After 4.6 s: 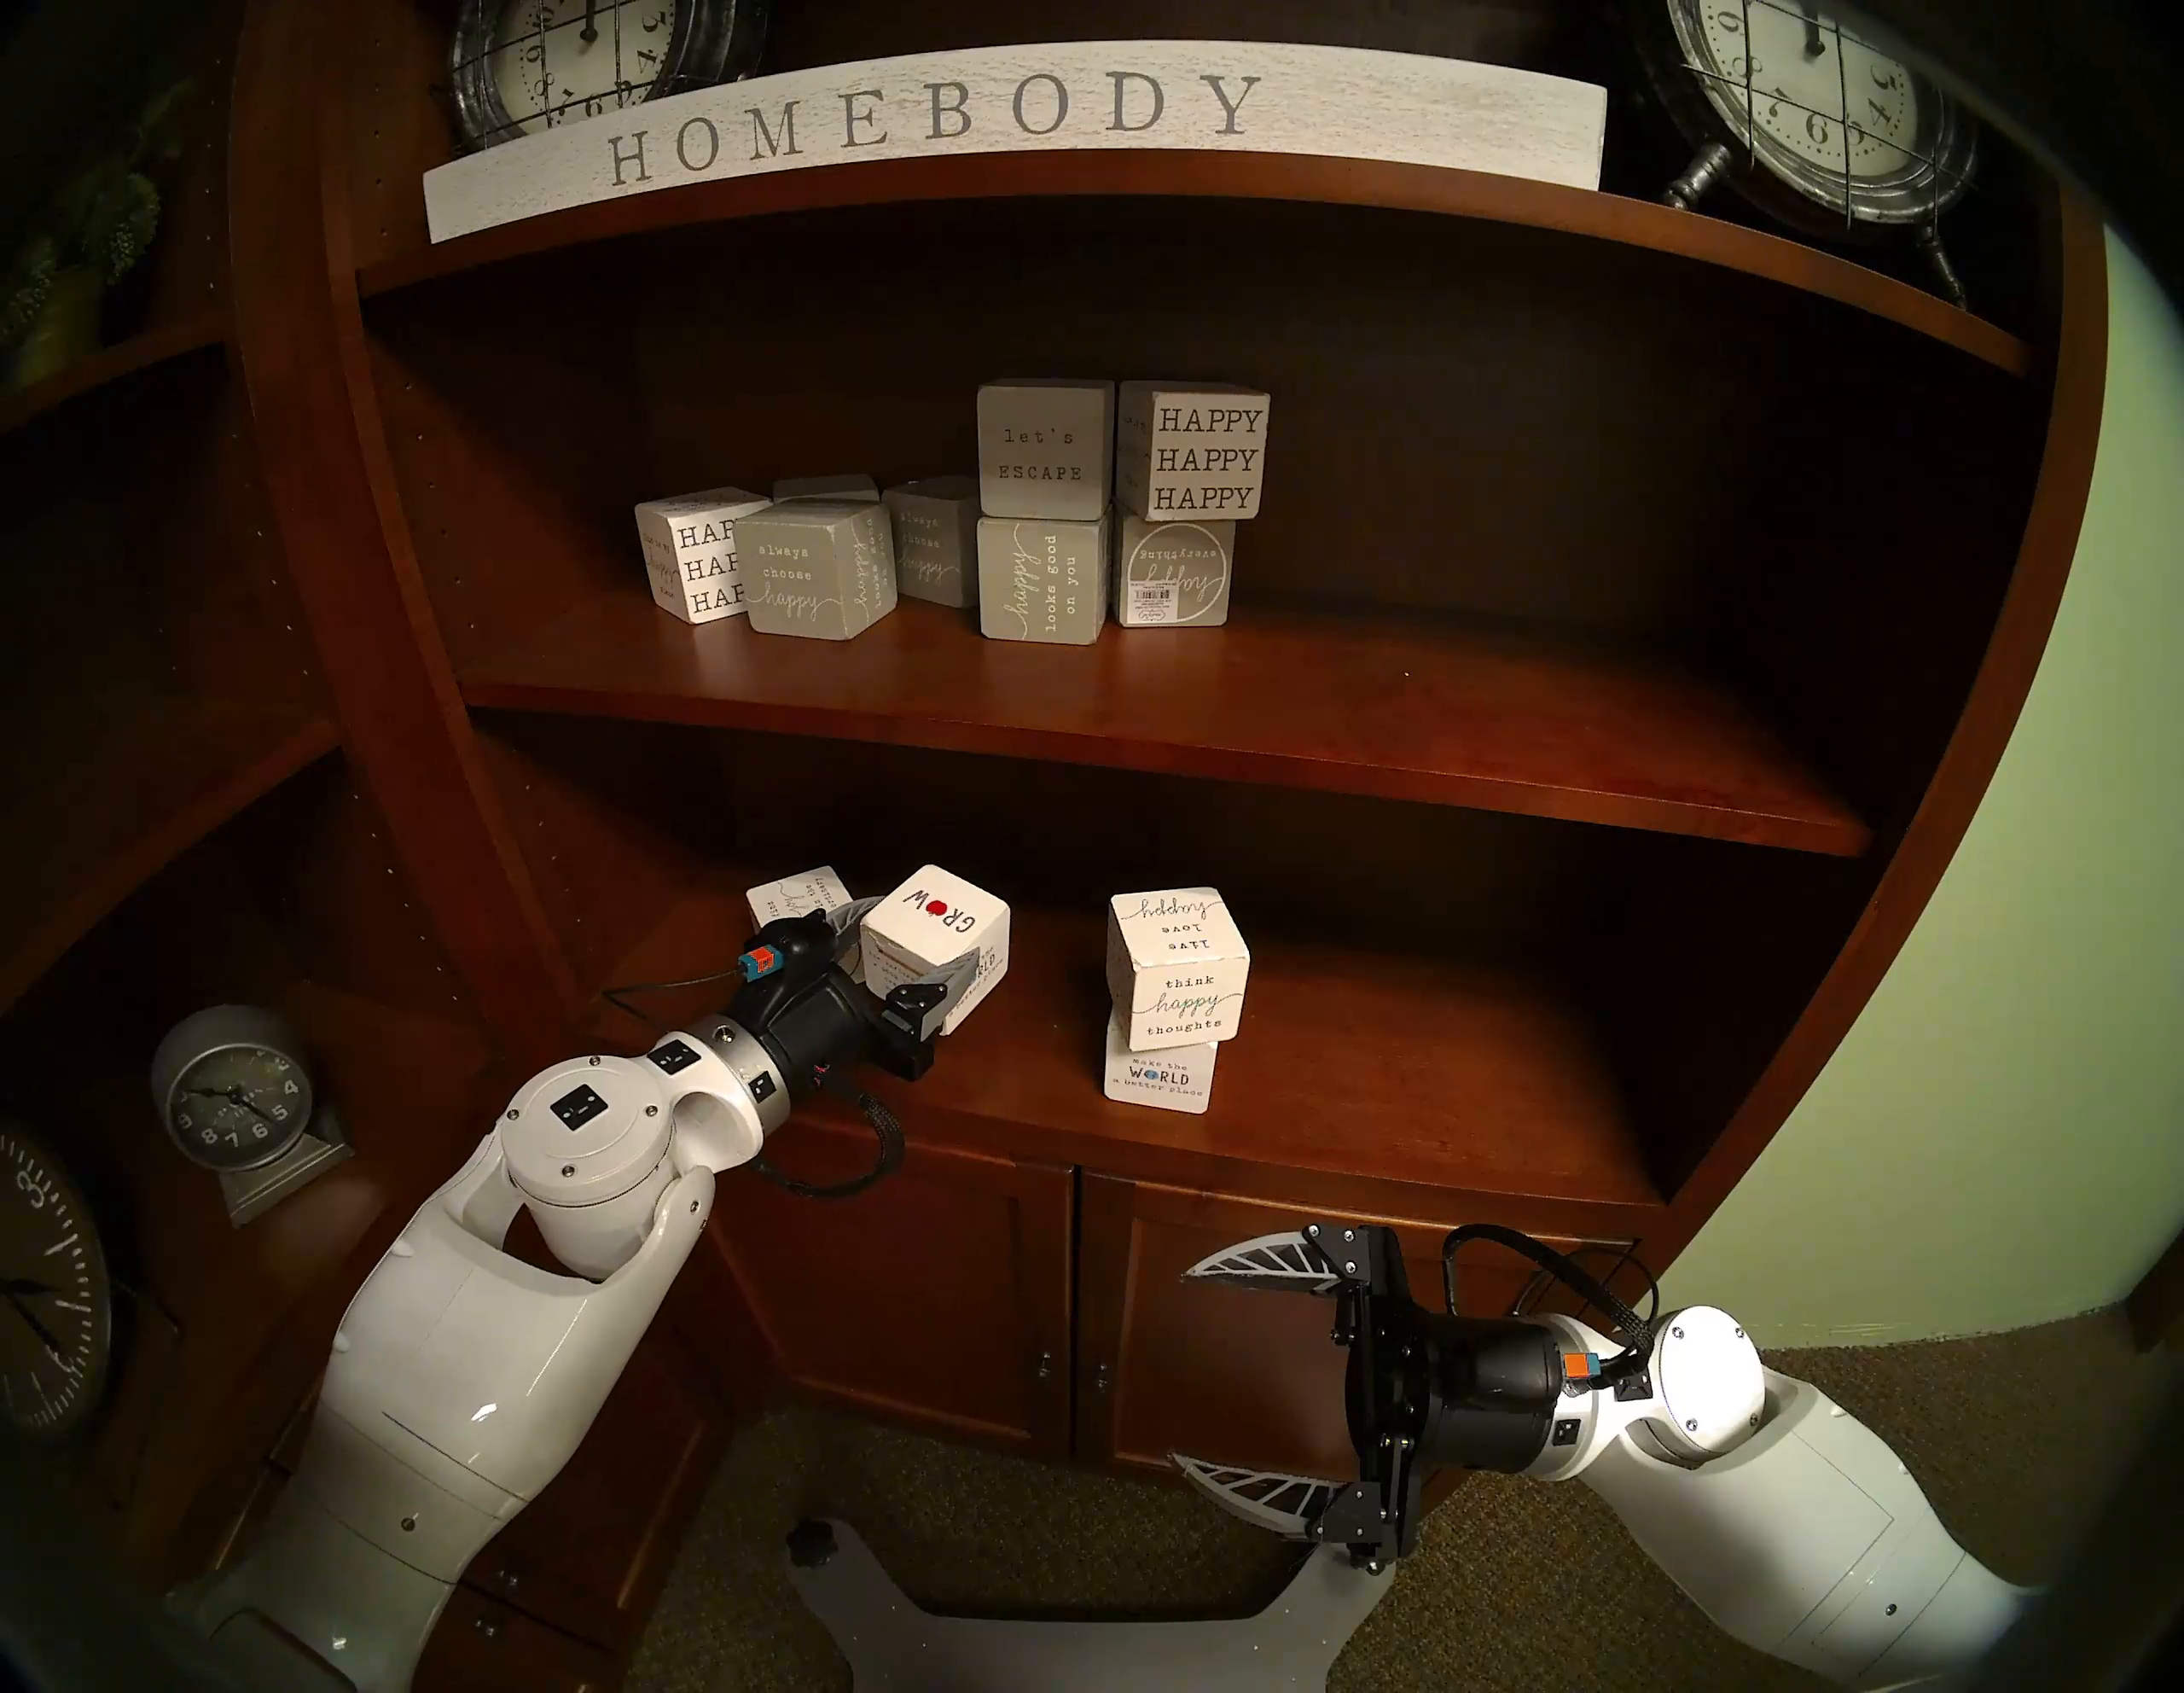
white GROW cube: (935, 949) (908, 925) (883, 904) (860, 884) (840, 874) (819, 870) (798, 867) stops
robot's left gripper: (909, 902)/(971, 936) (883, 885)/(947, 916) (855, 853)/(919, 881) (835, 840)/(899, 866) (811, 830)/(876, 854) (790, 824)/(853, 846) (767, 823)/(831, 841) stops

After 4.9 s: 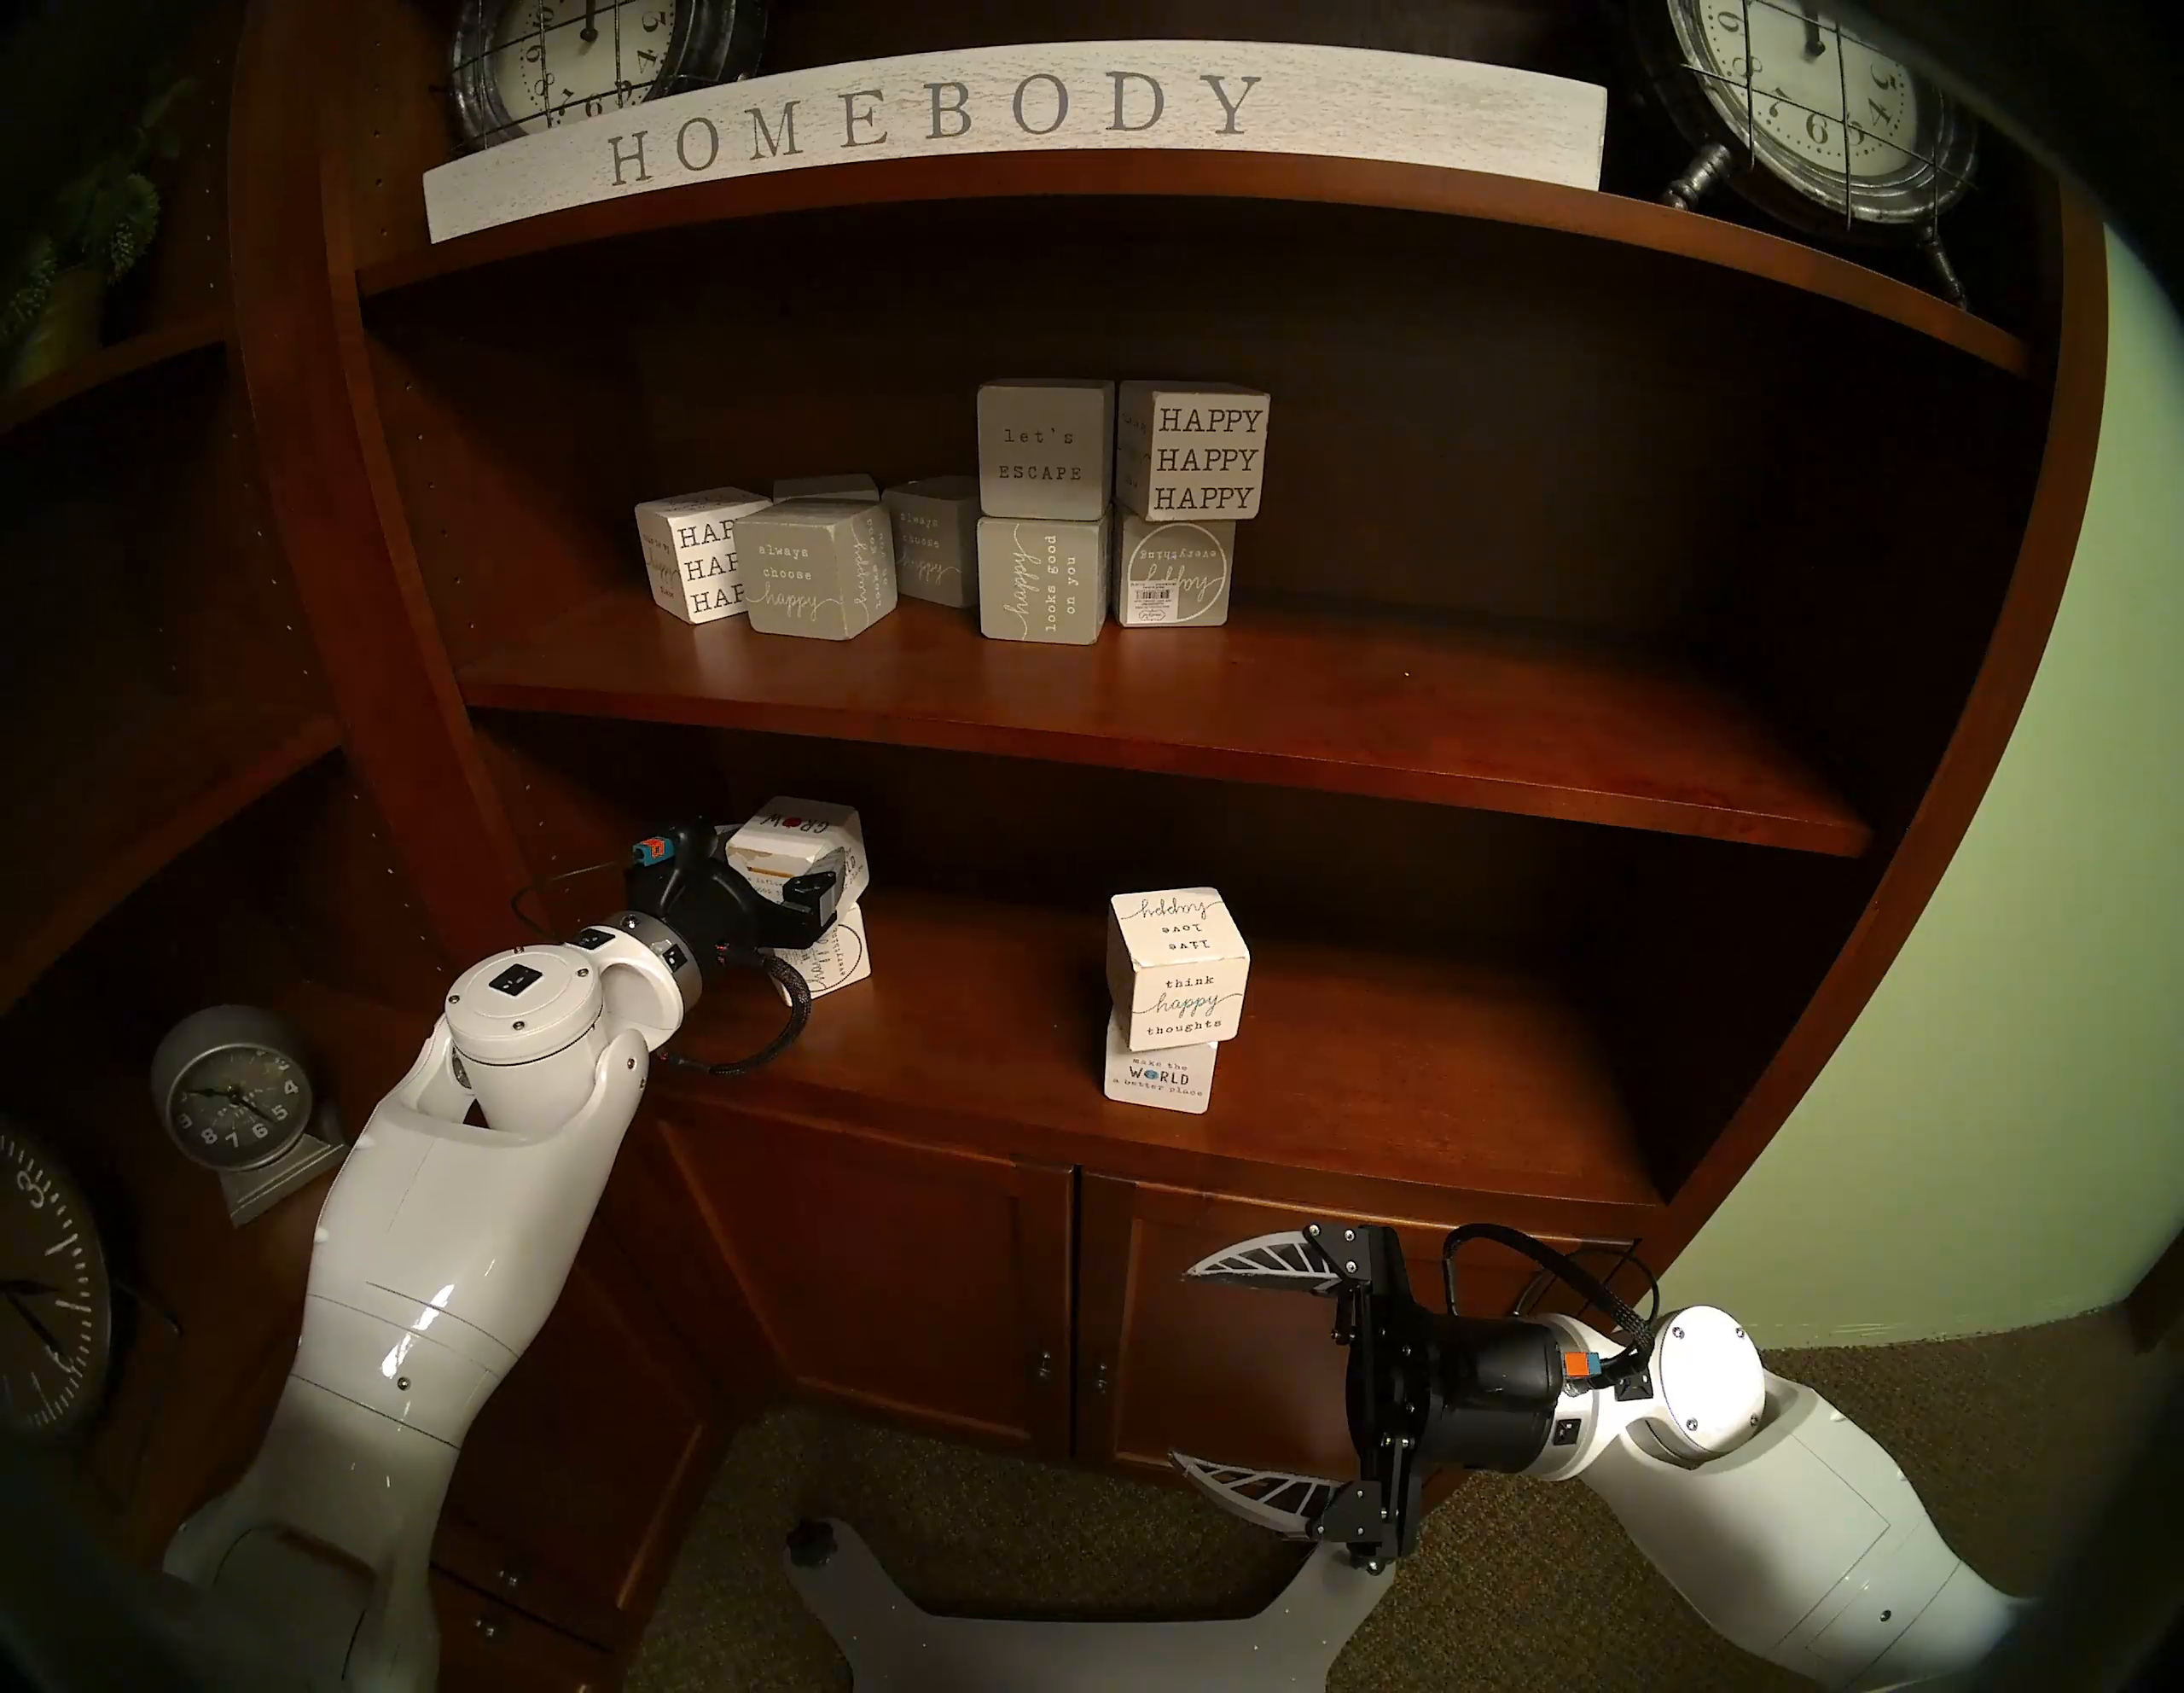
robot's left gripper: (756, 822)/(835, 839) (752, 817)/(840, 837) (748, 805)/(836, 827) (740, 795)/(828, 820) (739, 791)/(828, 817) (733, 770)/(825, 797) (712, 781)/(810, 811) (700, 832)/(796, 863) (714, 855)/(808, 884) (705, 843)/(801, 869) (716, 838)/(811, 864)

